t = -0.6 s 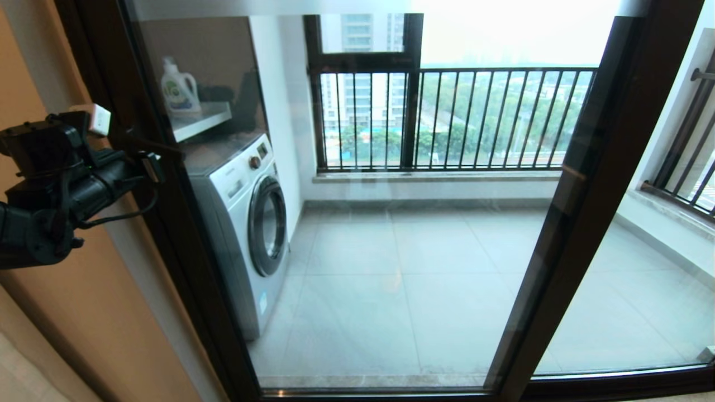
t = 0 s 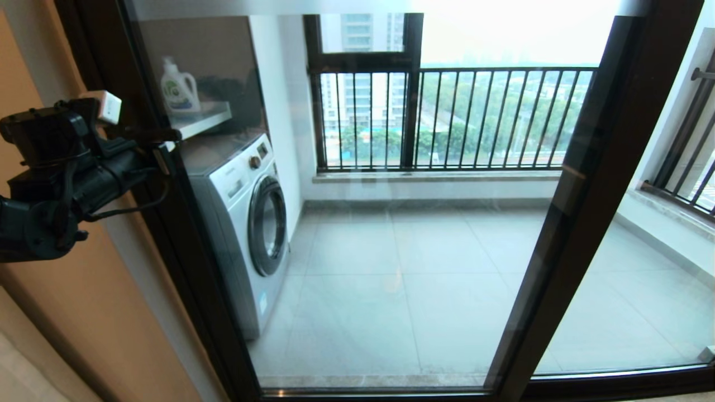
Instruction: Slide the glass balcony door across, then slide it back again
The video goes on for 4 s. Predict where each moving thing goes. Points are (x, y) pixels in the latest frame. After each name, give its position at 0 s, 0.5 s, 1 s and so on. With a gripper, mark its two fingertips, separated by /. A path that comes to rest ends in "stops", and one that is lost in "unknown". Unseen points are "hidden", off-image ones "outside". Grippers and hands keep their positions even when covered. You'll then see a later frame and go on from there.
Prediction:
robot's left gripper: (177, 133)/(178, 133) (172, 170)/(174, 170) (106, 179)/(107, 179) outside outside outside outside stops

